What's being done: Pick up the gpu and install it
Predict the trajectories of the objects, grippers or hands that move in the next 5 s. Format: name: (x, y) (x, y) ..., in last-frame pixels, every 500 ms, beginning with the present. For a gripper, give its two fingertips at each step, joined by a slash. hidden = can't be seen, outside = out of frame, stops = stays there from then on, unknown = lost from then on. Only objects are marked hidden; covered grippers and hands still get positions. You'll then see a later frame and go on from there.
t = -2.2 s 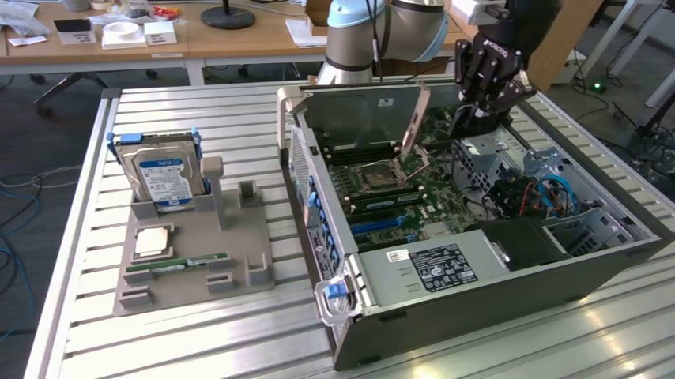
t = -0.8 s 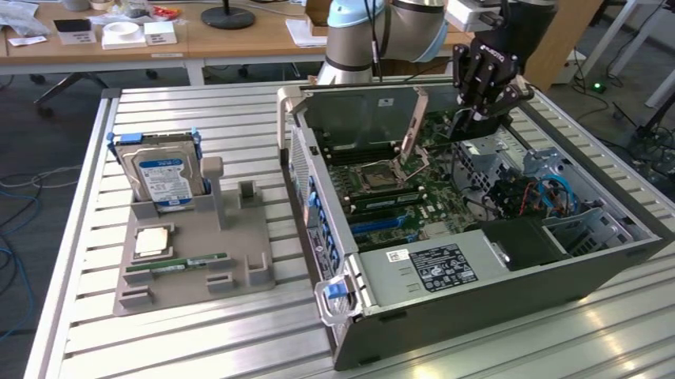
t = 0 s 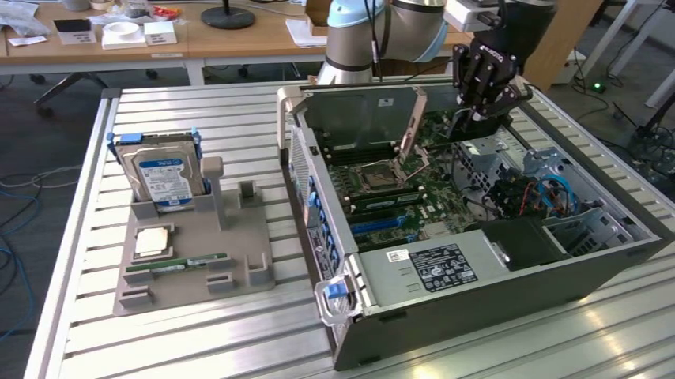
graphics card with metal bracket: (452, 120) (451, 120) (450, 120) (449, 120) (446, 121) (442, 121) stops
gripper: (460, 122)/(467, 129) (460, 122)/(466, 129) (459, 122)/(466, 129) (457, 122)/(463, 129) (453, 122)/(459, 130) (447, 123)/(454, 130) (445, 123)/(451, 131) stops

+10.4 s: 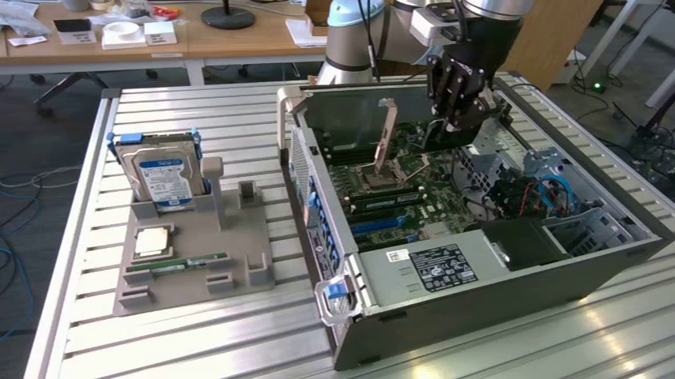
graphics card with metal bracket: (429, 131) (428, 132) (426, 135) (425, 140) (424, 143) (423, 145) (423, 147) (424, 148) (424, 149) stops
gripper: (435, 132)/(441, 140) (434, 133)/(440, 140) (432, 137)/(438, 144) (430, 142)/(435, 149) (428, 145)/(434, 153) (428, 147)/(433, 154) (429, 148)/(434, 156) (429, 149)/(435, 157) (430, 150)/(435, 158) (430, 152)/(435, 160) (428, 156)/(433, 164)

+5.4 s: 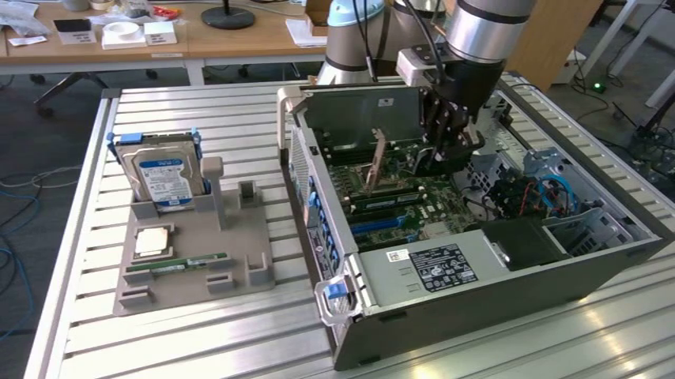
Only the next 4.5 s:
graphics card with metal bracket: (422, 158) (419, 163) (416, 167) (415, 168) (415, 169) (412, 172) (411, 174) stops
gripper: (426, 160)/(431, 167) (424, 164)/(428, 172) (422, 167)/(427, 175) (421, 167)/(426, 175) (420, 170)/(425, 178) (417, 174)/(422, 181) stops

